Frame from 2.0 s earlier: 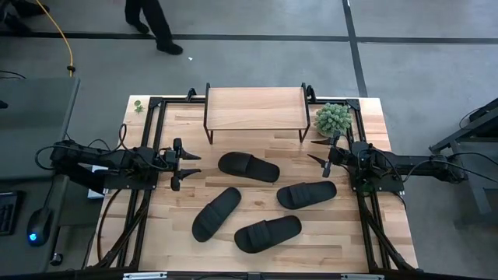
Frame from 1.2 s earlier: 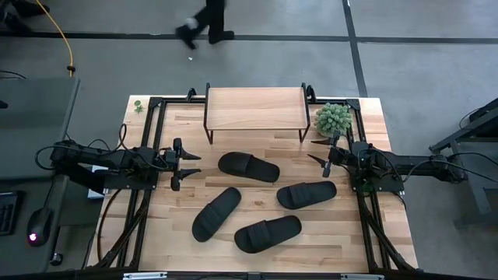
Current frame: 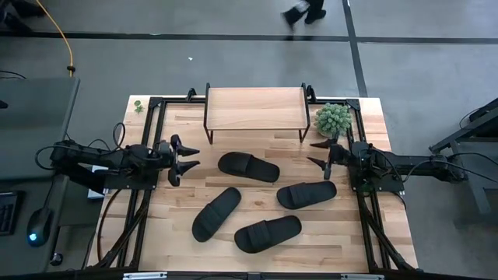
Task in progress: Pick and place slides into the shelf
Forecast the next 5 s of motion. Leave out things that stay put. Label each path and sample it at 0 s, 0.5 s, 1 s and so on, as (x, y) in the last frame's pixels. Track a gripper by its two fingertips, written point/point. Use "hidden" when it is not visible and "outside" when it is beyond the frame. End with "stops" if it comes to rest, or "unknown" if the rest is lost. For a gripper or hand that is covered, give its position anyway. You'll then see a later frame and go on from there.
robot's left gripper: (200, 153)/(200, 162) (196, 141)/(199, 150) (188, 130)/(193, 136) (191, 132)/(195, 138) (187, 129)/(189, 138) (187, 129)/(188, 138) (198, 133)/(199, 143) (201, 133)/(203, 143) stops
robot's right gripper: (306, 157)/(309, 146) (306, 156)/(309, 146) (307, 153)/(311, 143) (308, 145)/(312, 136) (315, 136)/(318, 128) (324, 131)/(324, 123) (326, 130)/(323, 122) (310, 151)/(304, 142) (299, 185)/(297, 174) (294, 207)/(292, 195) (284, 210)/(286, 200)

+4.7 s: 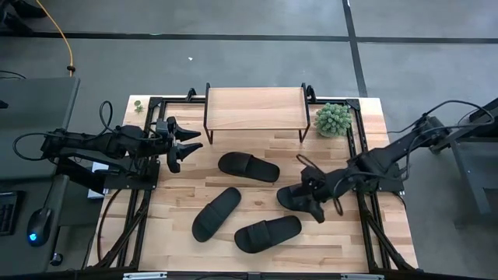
black slide sandal: (268, 234) (268, 234) (268, 234) (268, 234) (268, 234) (268, 234) (268, 234) (267, 234) (267, 233) (262, 225) (261, 210)
robot's right gripper: (289, 208)/(289, 197) (282, 212)/(286, 201) (281, 222)/(285, 211) (277, 228)/(282, 218) (271, 238)/(276, 227) (266, 243)/(270, 233) (258, 244)/(262, 234) (258, 241)/(261, 234) (259, 237)/(259, 237) (253, 233)/(253, 233) (252, 226)/(252, 226)

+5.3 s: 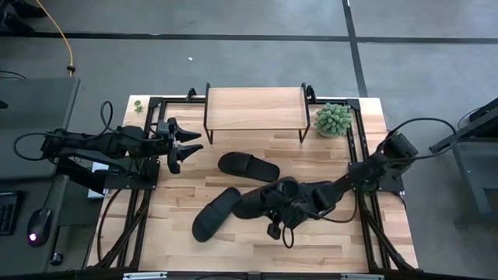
black slide sandal: (265, 198) (272, 187) (262, 194) (257, 197) (252, 191) (249, 183) (246, 177) stops
robot's left gripper: (202, 136)/(203, 145) (204, 137)/(205, 147) (217, 154)/(215, 165) (219, 169)/(217, 181) (222, 186)/(221, 196) (223, 185)/(223, 194) (226, 183)/(226, 191) (236, 185)/(234, 191) stops
robot's right gripper: (257, 211)/(257, 211) (265, 202)/(265, 202) (261, 210)/(261, 210) (259, 212)/(259, 212) (254, 207)/(254, 207) (248, 190)/(248, 190) (243, 187)/(243, 187) (240, 189)/(240, 189) (242, 188)/(242, 188) (242, 193)/(242, 192) (242, 194)/(242, 194)

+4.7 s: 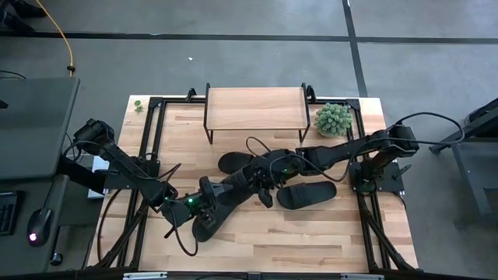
black slide sandal: (244, 179) (244, 179) (243, 179) (243, 178) (244, 167) (245, 158) (247, 153) (248, 149) (247, 148) (247, 146) (245, 144)
robot's left gripper: (234, 185)/(233, 190) (234, 188)/(234, 189) (233, 187)/(233, 187) (231, 181)/(231, 181) (229, 176)/(229, 176) (231, 161)/(231, 161) (232, 161)/(232, 161) (234, 154)/(234, 154) stops
robot's right gripper: (242, 193)/(242, 193) (242, 195)/(242, 195) (242, 196)/(242, 195) (242, 193)/(241, 185) (248, 169)/(252, 156) (253, 165)/(258, 152) (246, 166)/(251, 153) (240, 168)/(244, 155) (236, 163)/(241, 151) (238, 161)/(243, 149) (238, 157)/(243, 146)

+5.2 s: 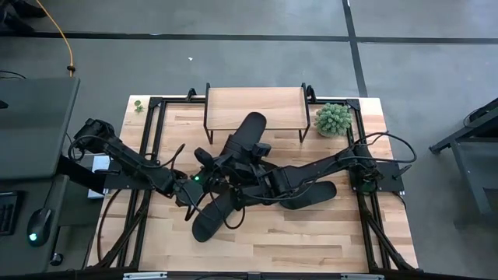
black slide sandal: (244, 143) (239, 149) (239, 151) (239, 152) (240, 152) (240, 150) (245, 144) (256, 128) (266, 111) (277, 95) (279, 84)
robot's left gripper: (232, 157)/(232, 157) (232, 158)/(232, 158) (231, 156)/(231, 156) (230, 156)/(231, 159) (227, 155)/(231, 164) (215, 164)/(221, 173) (205, 159)/(212, 168) (204, 157)/(210, 167) (198, 159)/(202, 171) stops
robot's right gripper: (238, 156)/(243, 145) (240, 152)/(241, 150) (242, 152)/(242, 152) (242, 153)/(242, 152) (245, 152)/(245, 152) (245, 150)/(245, 150) (250, 142)/(250, 142) (262, 130)/(262, 130) (279, 111)/(279, 111) (284, 92)/(284, 92) (287, 76)/(287, 76)

